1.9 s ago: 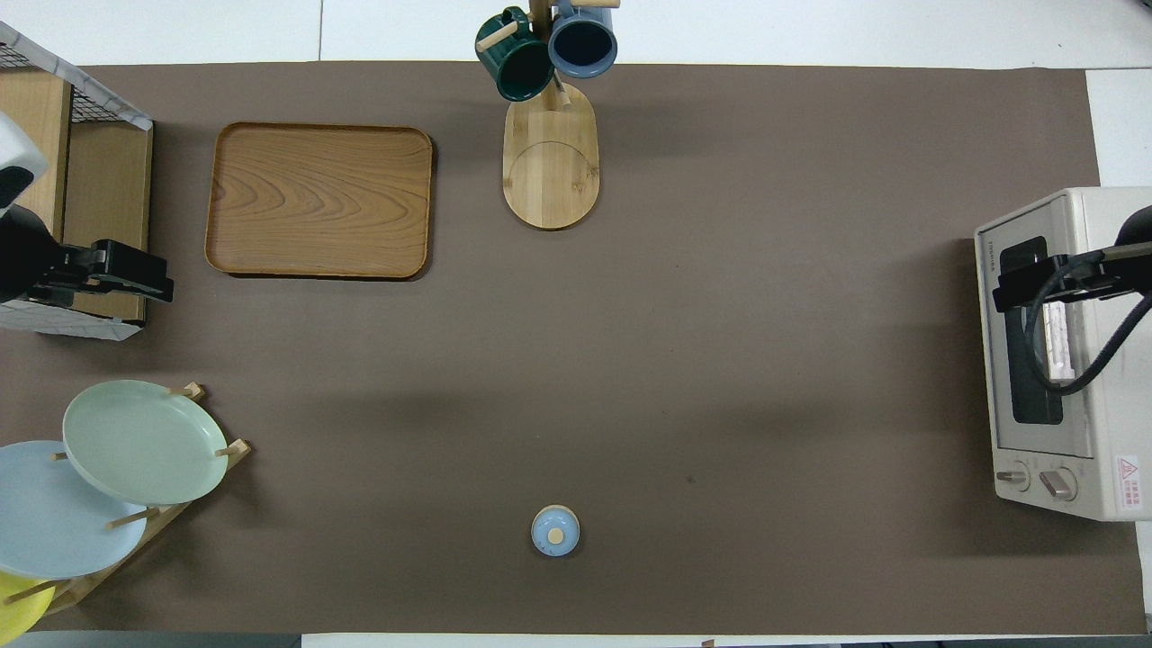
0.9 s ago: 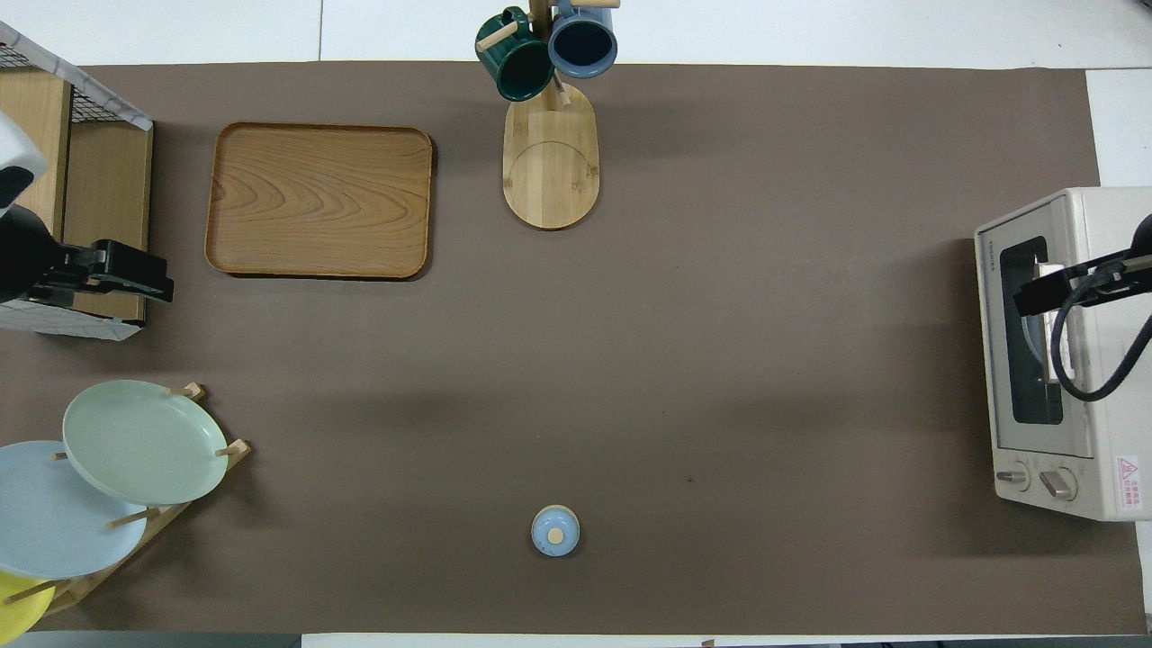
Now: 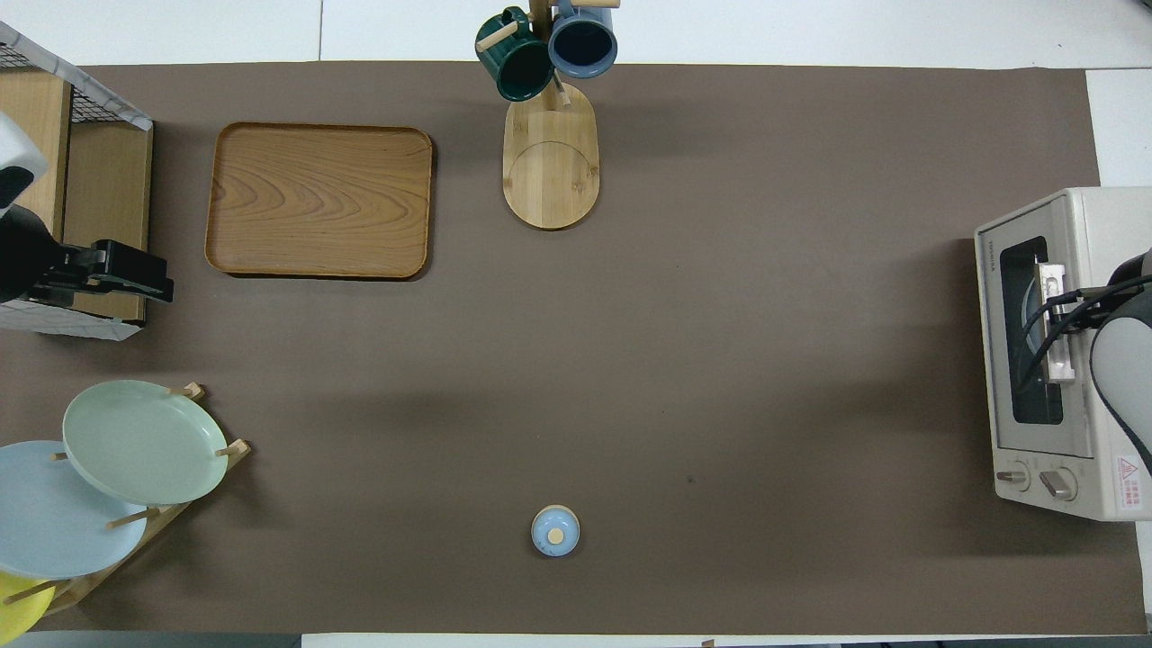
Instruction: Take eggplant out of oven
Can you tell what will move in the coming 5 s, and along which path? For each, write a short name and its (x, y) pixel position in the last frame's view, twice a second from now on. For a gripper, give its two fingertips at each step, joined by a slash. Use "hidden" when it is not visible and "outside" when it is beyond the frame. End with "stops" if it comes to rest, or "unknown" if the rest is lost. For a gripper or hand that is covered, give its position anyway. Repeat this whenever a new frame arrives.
toaster oven door: (1035, 328) (1035, 328) (998, 329) (962, 334) (937, 337) stops
light blue plate: (1075, 317) (1075, 317) (1075, 317) hidden hidden hidden hidden (1012, 313) (1009, 312) (996, 304) (831, 326)
robot's right gripper: (1071, 321)/(1070, 321) (1059, 328)/(1058, 328) (999, 329)/(998, 329) (887, 326)/(887, 326) (870, 328)/(869, 328) (865, 326)/(864, 326) (893, 318)/(873, 319) (956, 324)/(916, 328) (947, 330)/(934, 332) (904, 325)/(901, 325) (738, 345)/(736, 345)

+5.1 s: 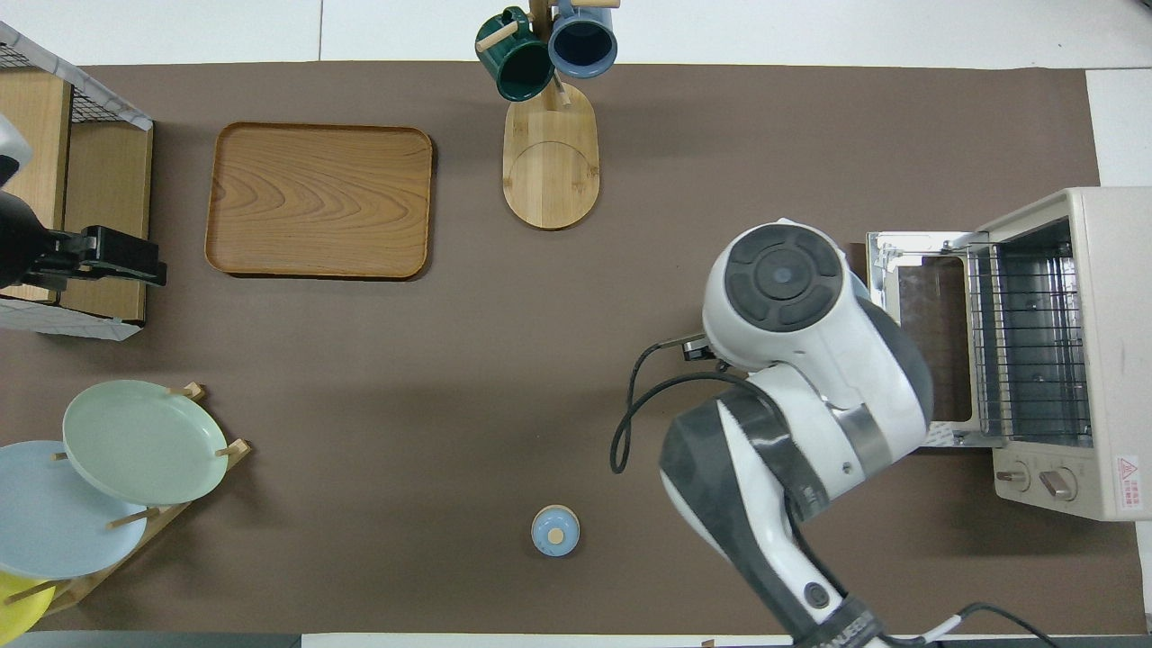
toaster oven door: (931, 338) (931, 338) (931, 338) (931, 338) (931, 338) (931, 338) (931, 338) (931, 338) (938, 336) (997, 330) (1035, 328)
light blue plate: (808, 329) (668, 346) (559, 364) stops
dark purple eggplant: hidden (690, 346) (580, 364) (560, 367) hidden (551, 369) (551, 369) (551, 369) hidden (508, 320) (412, 259)
robot's left gripper: (151, 270)/(57, 276) (173, 268)/(88, 271) (185, 254)/(107, 255) (185, 251)/(106, 252) (226, 250)/(150, 248) (362, 263)/(292, 252) (500, 323)/(433, 311) (585, 380)/(522, 375) (585, 378)/(528, 376) (548, 350)/(529, 350) (417, 248)/(396, 250)
robot's right gripper: (721, 347)/(719, 347) (557, 353)/(555, 353) (499, 365)/(497, 365) (495, 363)/(470, 362) (612, 308)/(607, 308) (797, 319)/(797, 319) (852, 343)/(852, 343) (862, 346)/(862, 346) (892, 340)/(892, 340) (1005, 332)/(1004, 332) (1066, 351)/(1048, 354)

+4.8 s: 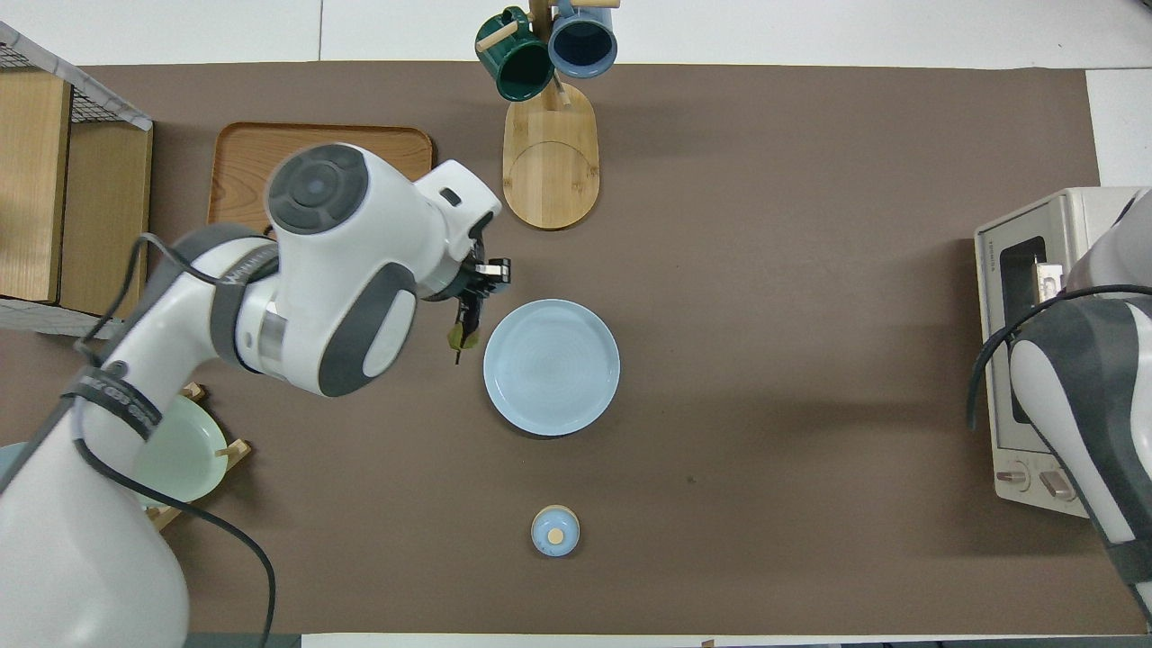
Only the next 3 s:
dark purple eggplant: (470, 288) (334, 220) (314, 200) stops
robot's left gripper: (482, 286)/(462, 287) (349, 224)/(330, 227) (325, 196)/(308, 200) (331, 194)/(304, 197) (328, 175)/(267, 182) (228, 183)/(149, 190) (139, 268)/(38, 274)
robot's right gripper: (1050, 352)/(1044, 354) (1079, 320)/(1016, 329) (1090, 303)/(997, 319) (1074, 300)/(982, 318) (1069, 289)/(978, 307) (1077, 295)/(985, 311) (1085, 293)/(991, 308)

